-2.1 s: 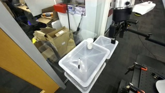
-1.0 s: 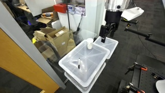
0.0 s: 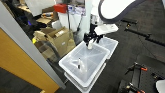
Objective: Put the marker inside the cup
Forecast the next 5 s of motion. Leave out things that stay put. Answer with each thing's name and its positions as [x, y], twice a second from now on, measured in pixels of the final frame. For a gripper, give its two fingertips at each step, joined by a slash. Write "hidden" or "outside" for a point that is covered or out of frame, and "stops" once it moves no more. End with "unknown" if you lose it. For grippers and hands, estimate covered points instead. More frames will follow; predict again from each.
gripper: [97, 43]/[87, 45] [95, 41]/[86, 43] [94, 44]/[85, 45] [93, 48]/[84, 49] [89, 50]/[80, 51] [88, 52]/[80, 53] [88, 55]/[80, 56] [86, 56]/[78, 58] [83, 57]/[76, 58] [82, 58]/[75, 59] [83, 59]/[75, 60]

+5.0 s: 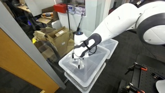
gripper: [83, 59]/[75, 60] [83, 61]/[76, 62] [83, 62]/[76, 62] [82, 62]/[76, 62] [80, 62]/[77, 62] [79, 62]/[78, 62] [78, 62]/[76, 62] [78, 59]/[76, 59] [80, 55]/[79, 55] [82, 51]/[81, 51] [84, 48]/[82, 47]

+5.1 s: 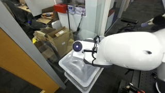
gripper: [84, 47]/[83, 47] [87, 43]/[86, 43] [90, 40]/[89, 39] [95, 38]/[94, 37] [98, 36]/[97, 36] [99, 34]/[97, 34] [97, 32]/[96, 31] [95, 31]/[93, 31] [93, 32]/[91, 31] [93, 33]/[92, 33] [92, 34]/[91, 34]

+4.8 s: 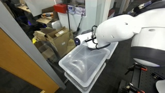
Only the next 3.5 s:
gripper: [93, 34]/[91, 34] [91, 34]/[90, 34] [90, 35]/[89, 35] [91, 35]/[87, 35] [91, 34]/[85, 33] [90, 35]/[84, 34] [89, 38]/[82, 36] [86, 39]/[79, 38]

